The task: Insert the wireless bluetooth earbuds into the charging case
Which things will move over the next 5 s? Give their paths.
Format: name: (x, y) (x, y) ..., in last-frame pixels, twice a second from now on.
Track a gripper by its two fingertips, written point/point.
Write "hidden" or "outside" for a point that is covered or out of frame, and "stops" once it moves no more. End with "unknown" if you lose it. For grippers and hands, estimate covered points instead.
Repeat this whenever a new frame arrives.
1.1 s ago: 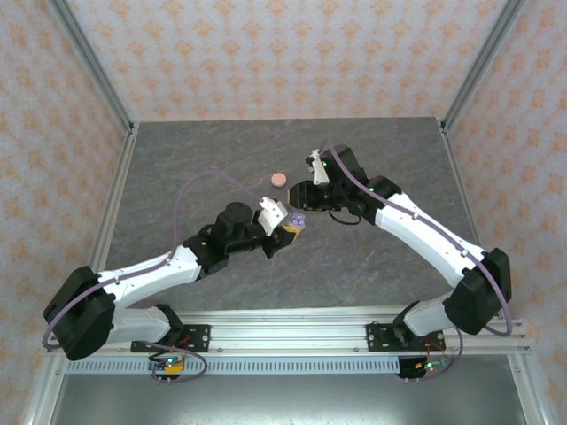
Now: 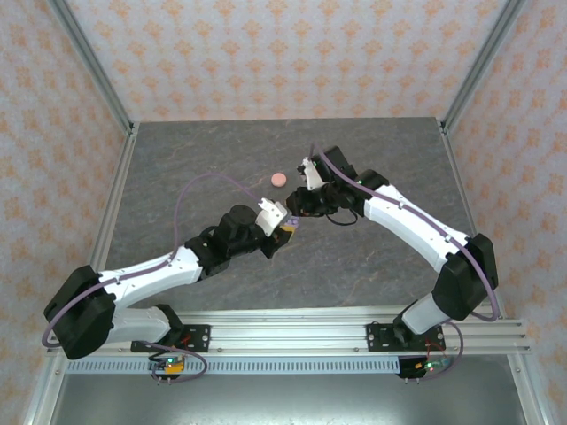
purple charging case: (292, 220) hidden hidden hidden hidden hidden hidden (282, 204) stops
robot's left gripper: (288, 223)/(292, 227) (283, 218)/(287, 222) (264, 203)/(269, 204) (272, 208)/(277, 207) (277, 203)/(281, 201) (278, 206)/(285, 203) (265, 206)/(284, 201) (228, 194)/(251, 192) (181, 203)/(209, 201) (164, 211)/(193, 210) (167, 206)/(196, 204)
robot's right gripper: (288, 210)/(294, 210) (294, 209)/(303, 209) (330, 205)/(341, 207) (343, 212)/(354, 215) (344, 215)/(355, 218) (343, 215)/(354, 218) (344, 213)/(356, 217) (371, 209)/(386, 212) (400, 208)/(416, 213) (411, 207)/(428, 215) (403, 200)/(423, 208)

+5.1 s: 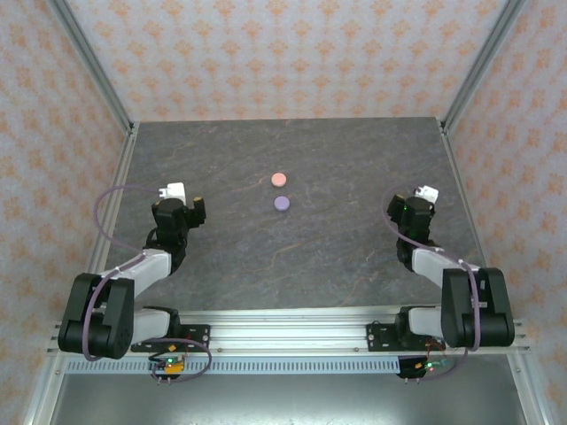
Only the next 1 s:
robot's right gripper: (401, 198)/(421, 206) (395, 195)/(415, 202) (387, 194)/(415, 202)

